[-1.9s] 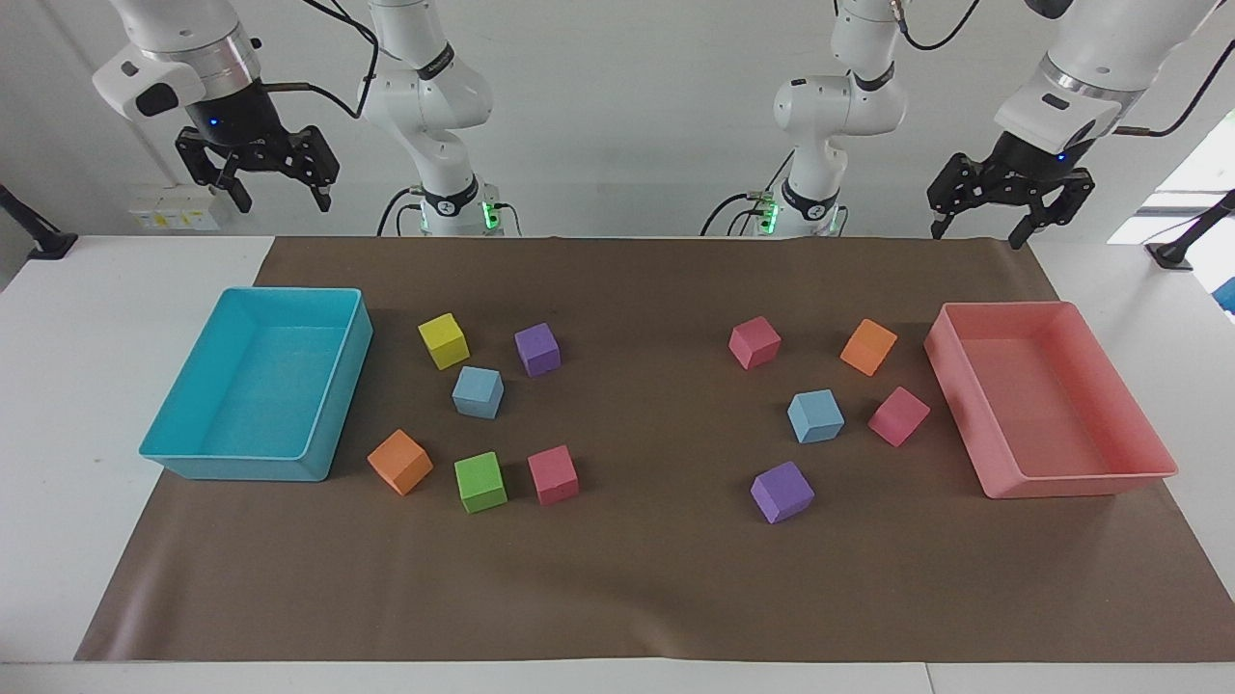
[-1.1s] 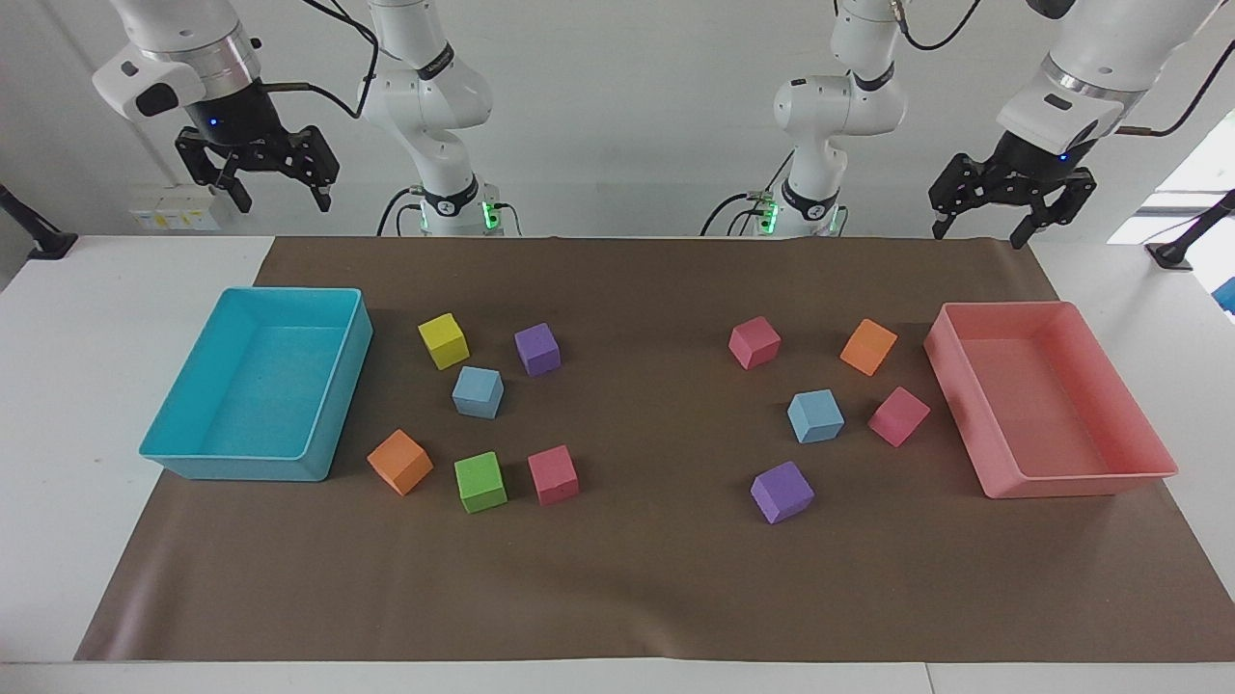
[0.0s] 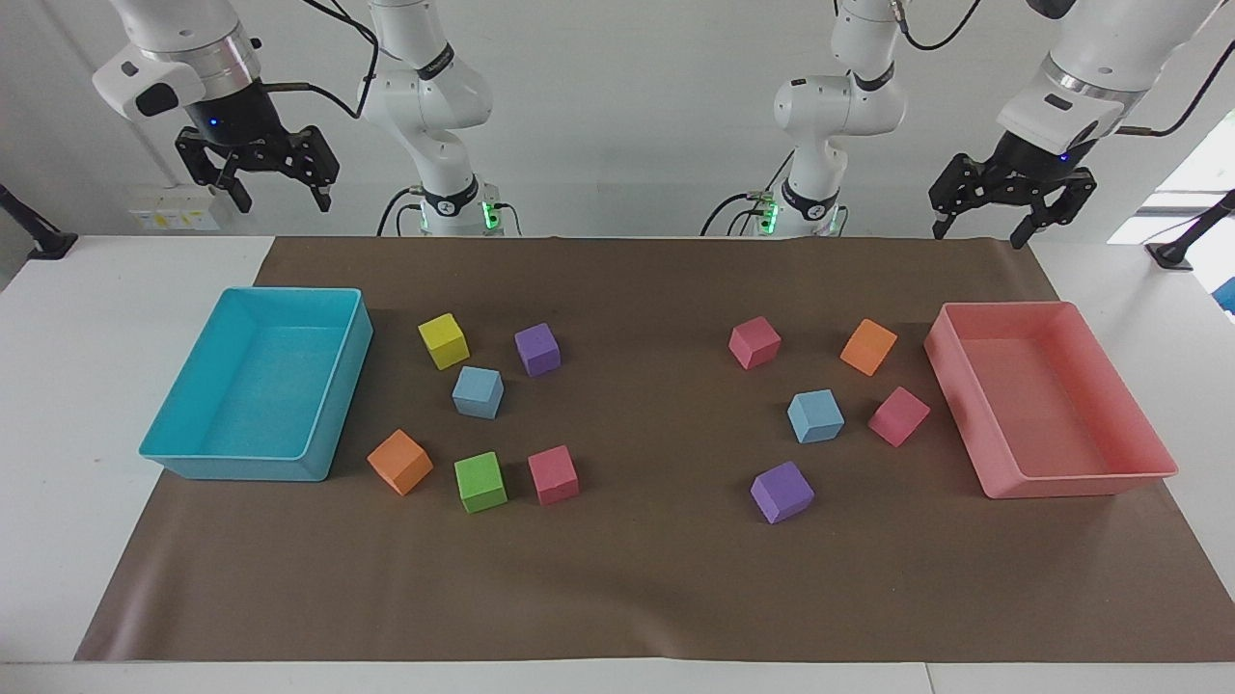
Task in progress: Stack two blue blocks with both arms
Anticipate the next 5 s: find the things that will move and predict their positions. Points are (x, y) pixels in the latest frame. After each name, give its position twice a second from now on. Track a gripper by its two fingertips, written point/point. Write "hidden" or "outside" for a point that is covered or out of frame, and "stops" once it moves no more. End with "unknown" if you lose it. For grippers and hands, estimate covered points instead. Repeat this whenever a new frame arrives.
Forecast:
robot's right gripper: (249, 206)/(322, 206) (249, 206)/(322, 206) (249, 206)/(322, 206) (249, 206)/(322, 206) (249, 206)/(322, 206) (249, 206)/(322, 206) (249, 206)/(322, 206) (245, 207)/(319, 207) (260, 218)/(333, 217) (308, 253)/(379, 253) (335, 320)/(403, 319)

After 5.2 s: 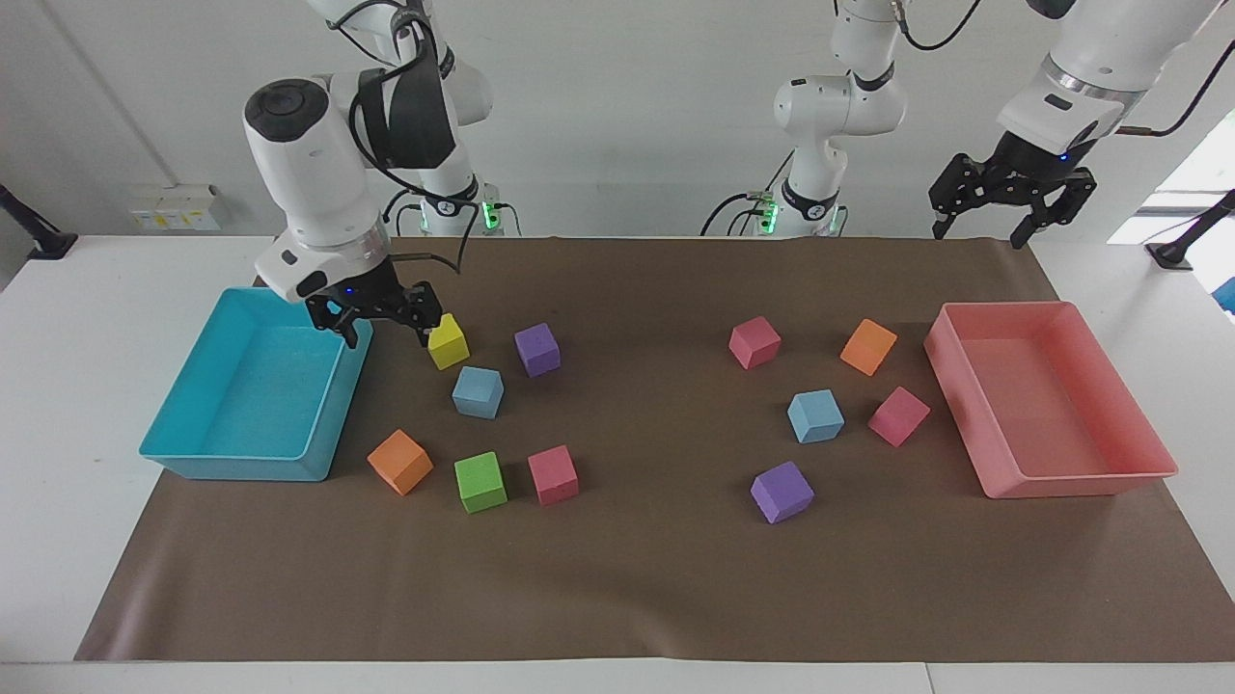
light blue block: (479, 391) (479, 391) (478, 392) (477, 393) (481, 393) (481, 393) (476, 395) (472, 386) (472, 358) (515, 346) (589, 348)
robot's right gripper: (358, 346)/(424, 345) (412, 386)/(471, 386) (423, 394)/(479, 394) (449, 398)/(502, 397) (457, 397)/(509, 396) (456, 398)/(507, 397) (461, 401)/(496, 402) (459, 396)/(493, 398) (450, 358)/(487, 359) (489, 348)/(528, 346) (569, 352)/(607, 351)

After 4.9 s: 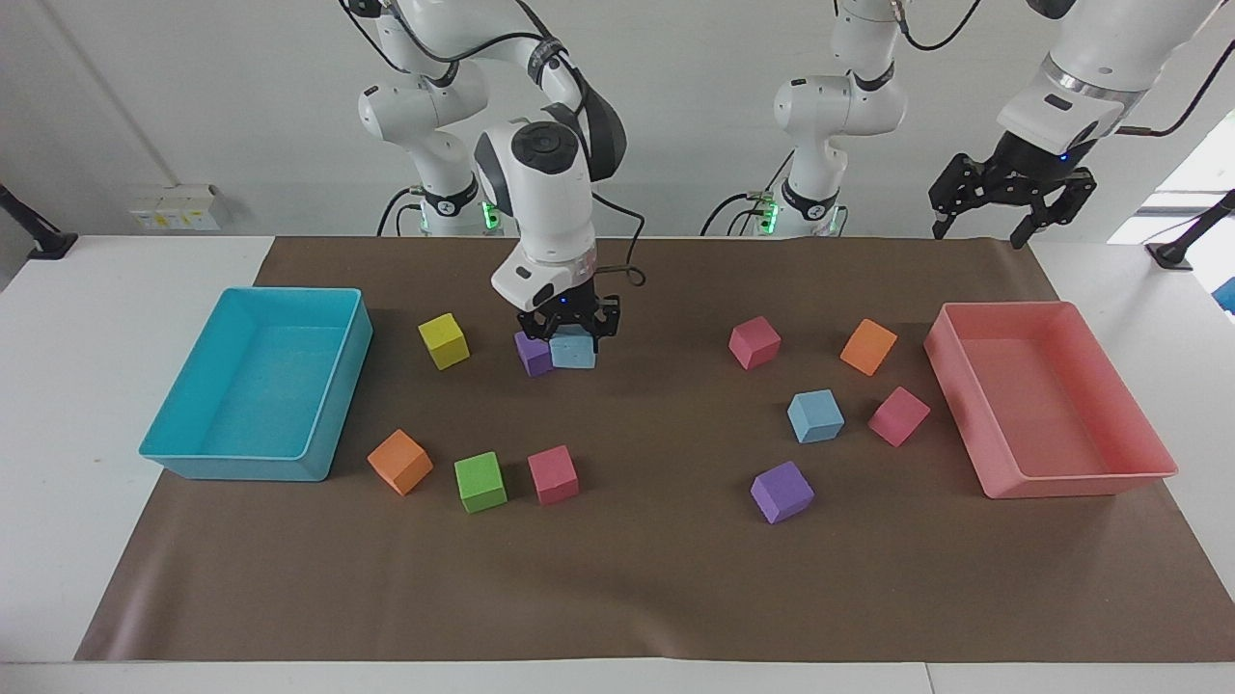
light blue block: (573, 347) (638, 354) (655, 369) stops
robot's left gripper: (943, 234)/(1017, 242) (943, 234)/(1017, 242) (944, 234)/(1018, 242) (936, 233)/(1011, 242) (942, 234)/(1016, 242) (934, 227)/(1007, 236) (933, 230)/(1007, 239) (935, 232)/(1009, 242) (936, 234)/(1010, 243) (920, 267)/(993, 275) (876, 323)/(944, 330)
robot's right gripper: (552, 352)/(590, 351) (624, 360)/(660, 361) (645, 379)/(679, 378) (636, 382)/(669, 382) (634, 381)/(666, 379) (638, 381)/(669, 376) (634, 382)/(666, 378) (632, 382)/(666, 378) (623, 380)/(672, 375) (621, 356)/(674, 350) (594, 371)/(645, 352)

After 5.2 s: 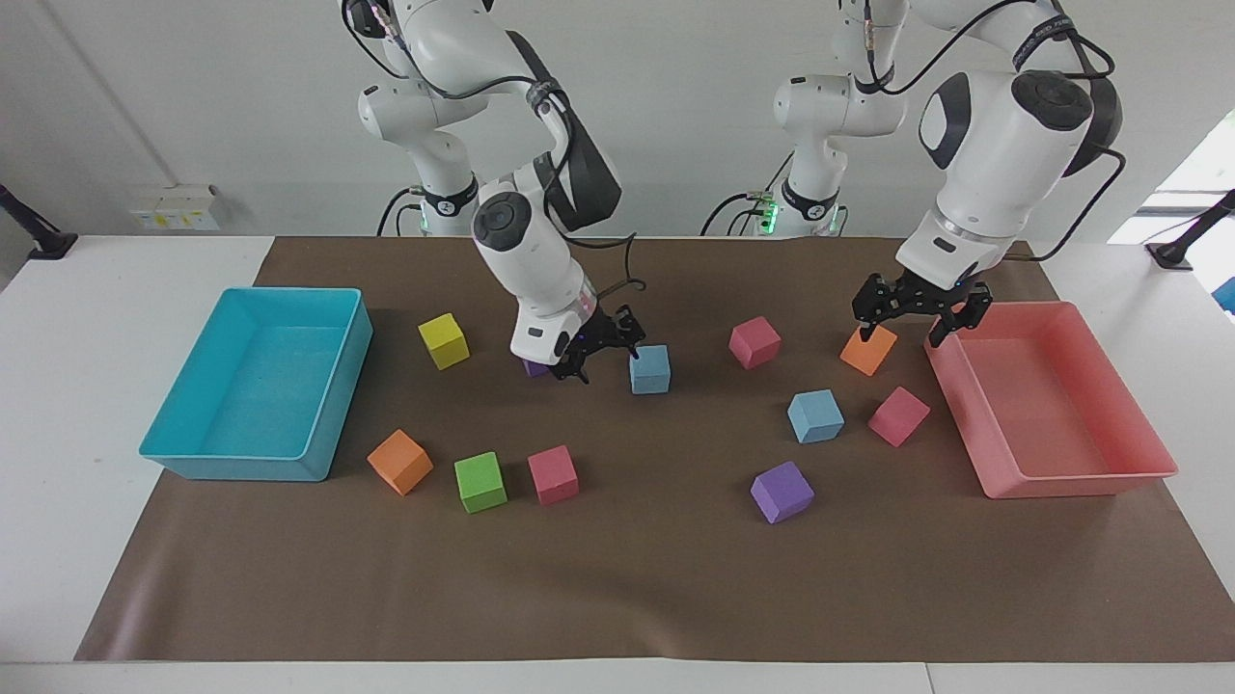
robot's left gripper: (867, 339)/(932, 344) (829, 377)/(889, 381) (811, 414)/(867, 418) (790, 422)/(844, 423) (800, 424)/(853, 424) (802, 426)/(855, 425) (807, 427)/(860, 426) (804, 425)/(857, 423) (801, 423)/(854, 422) (795, 415)/(847, 417) (797, 415)/(841, 418)
robot's right gripper: (585, 381)/(630, 358) (589, 380)/(593, 377) (592, 376)/(592, 376) (596, 378)/(596, 377) (600, 375)/(600, 375) (616, 374)/(616, 374) (615, 375)/(616, 375) (612, 376)/(613, 376) stops

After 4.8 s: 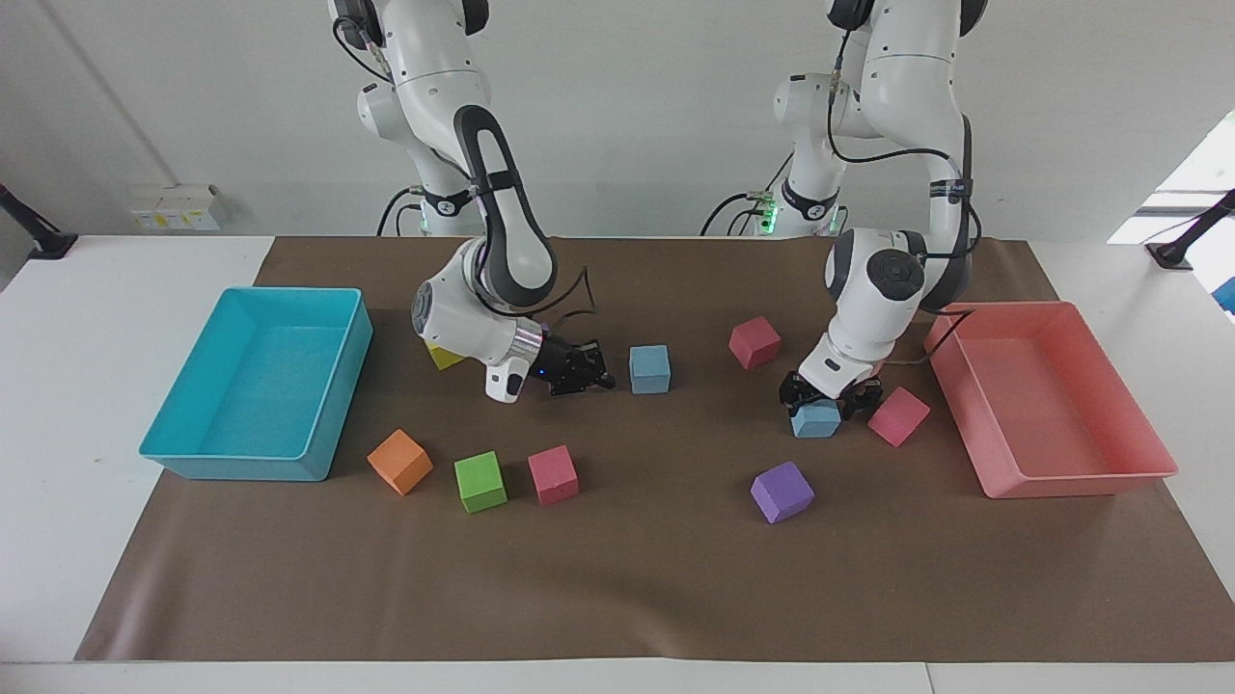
light blue block: (814, 414) (821, 416) (824, 387) (758, 348) (675, 351) (656, 357) stops
robot's left gripper: (794, 414)/(846, 417) (802, 417)/(835, 419) (805, 393)/(840, 396) (742, 341)/(780, 341) (650, 352)/(684, 350) (637, 359)/(668, 357) (635, 356)/(667, 354) stops

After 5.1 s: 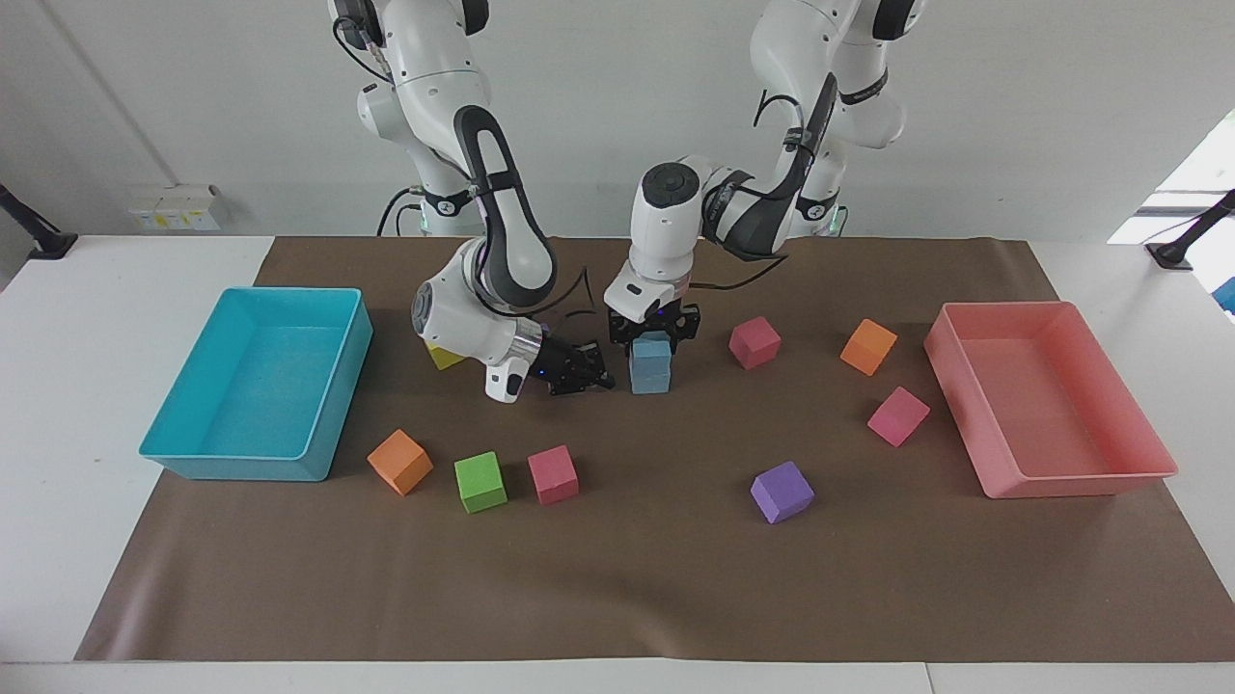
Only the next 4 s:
robot's left gripper: (629, 352)/(670, 350) (620, 345)/(672, 343) (689, 316)/(747, 317) (812, 296)/(875, 301) (896, 220)/(966, 227) (927, 208)/(1001, 217) (946, 207)/(1020, 216) (947, 216)/(1021, 225) (934, 232)/(1007, 240)
robot's right gripper: (611, 385)/(612, 385) (611, 385)/(612, 385) (604, 388)/(604, 387) (565, 400)/(587, 380) (489, 388)/(538, 365) (386, 366)/(443, 354) (291, 332)/(356, 327) (262, 260)/(333, 255) (240, 208)/(315, 206)

